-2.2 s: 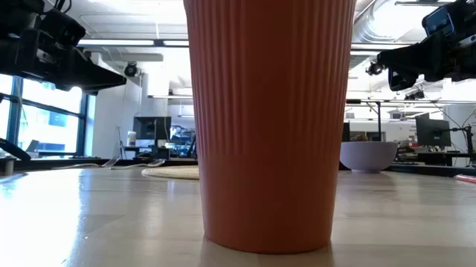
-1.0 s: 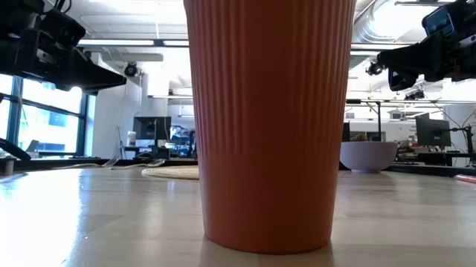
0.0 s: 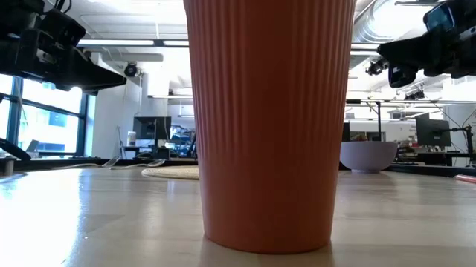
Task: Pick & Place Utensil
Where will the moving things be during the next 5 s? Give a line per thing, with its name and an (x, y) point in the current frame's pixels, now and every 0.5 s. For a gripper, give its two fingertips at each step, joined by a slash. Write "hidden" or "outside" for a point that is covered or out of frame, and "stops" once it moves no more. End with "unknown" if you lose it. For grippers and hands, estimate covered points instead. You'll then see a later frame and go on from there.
red ribbed cup: (269, 122) (269, 122) (269, 122) (269, 122) (269, 122) (269, 122) (269, 122) (269, 122) (269, 122) (257, 120) (242, 118)
robot's right gripper: (379, 49)/(378, 50) (382, 37)/(381, 38) (381, 34)/(380, 35) (384, 19)/(383, 20) (373, 19)/(367, 24) (353, 25)/(344, 34) (349, 35)/(328, 43) (364, 68)/(320, 76) (361, 108)/(291, 113) (402, 145)/(277, 133) (337, 147)/(222, 134)

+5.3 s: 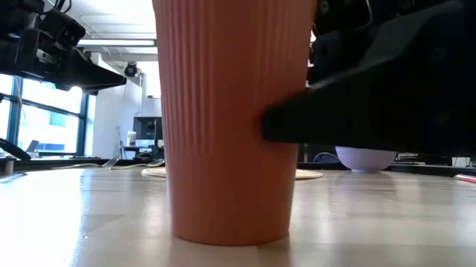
red ribbed cup: (233, 117) (230, 119) (226, 118) (222, 95) (235, 92) (258, 102) (274, 129) (274, 147) stops
robot's right gripper: (270, 121)/(204, 117) (272, 101)/(199, 102) (245, 144)/(176, 132) (231, 137)/(179, 129) (225, 79)/(225, 83) (244, 105)/(258, 105) (261, 133)/(275, 134) (263, 148)/(277, 148) (263, 153)/(277, 152) (261, 155)/(277, 154) (270, 154)/(285, 152)

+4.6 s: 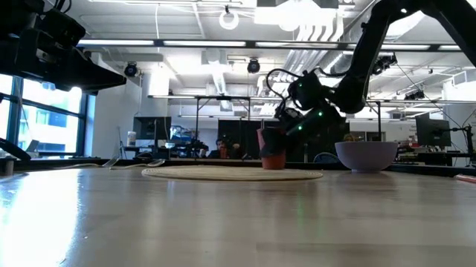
robot's right gripper: (261, 154)/(277, 153) (273, 156)/(288, 154) (295, 137)/(309, 136) (327, 108)/(342, 104) (332, 122)/(349, 122) (339, 127)/(356, 125) (336, 125)/(353, 123) (337, 125)/(353, 122) (333, 123)/(351, 121) (333, 142)/(351, 140) (338, 148)/(352, 146)

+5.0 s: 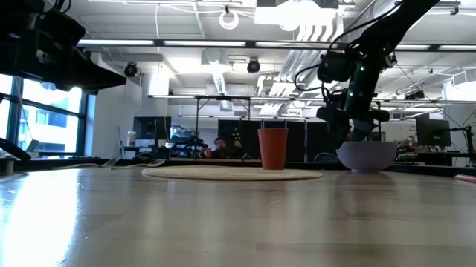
lavender bowl: (366, 156) (366, 156) (366, 155) (367, 154) (368, 152) (368, 144) (358, 136) (314, 132) (269, 128) (234, 127) (234, 135)
robot's right gripper: (338, 148)/(352, 146) (342, 149)/(353, 148) (344, 148)/(348, 147) (344, 147)/(345, 147) (343, 142)/(343, 142) (341, 137)/(341, 137) (340, 118)/(340, 118) (301, 107)/(301, 107) (233, 110)/(233, 110) (224, 111)/(224, 111) (225, 130)/(225, 130)

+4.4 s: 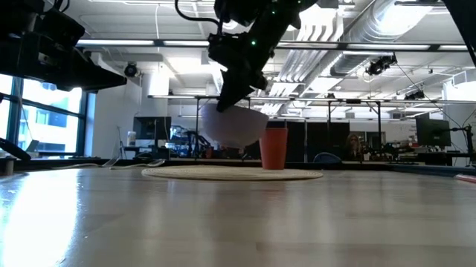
lavender bowl: (234, 125) (234, 134) (234, 142) (234, 151) stops
red straw: (467, 179) (467, 179) (467, 179) (467, 179) (467, 179) (467, 179) (467, 179) (467, 179) (467, 179) (467, 179) (452, 179)
robot's right gripper: (222, 110)/(222, 110) (223, 128)/(223, 128) (228, 135)/(228, 135) (228, 138)/(228, 138) (229, 139)/(230, 138) (227, 132)/(231, 129) (281, 111)/(283, 109) (420, 142)/(409, 129) outside outside outside

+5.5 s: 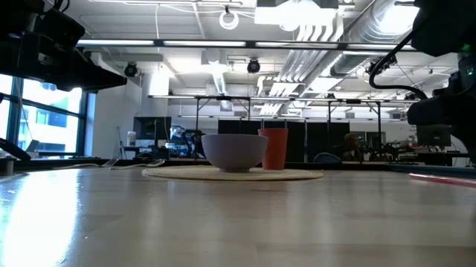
red straw: (448, 179) (446, 179) (445, 179) (441, 179) (405, 155) (350, 116) (294, 77) (272, 83) (269, 105) (262, 124) (257, 124)
robot's right gripper: outside outside outside outside (464, 167)/(464, 167) (329, 100)/(329, 100) (285, 74)/(285, 74) (270, 92)/(270, 92) (268, 109)/(269, 109) (268, 116)/(272, 117) (275, 82)/(280, 84)

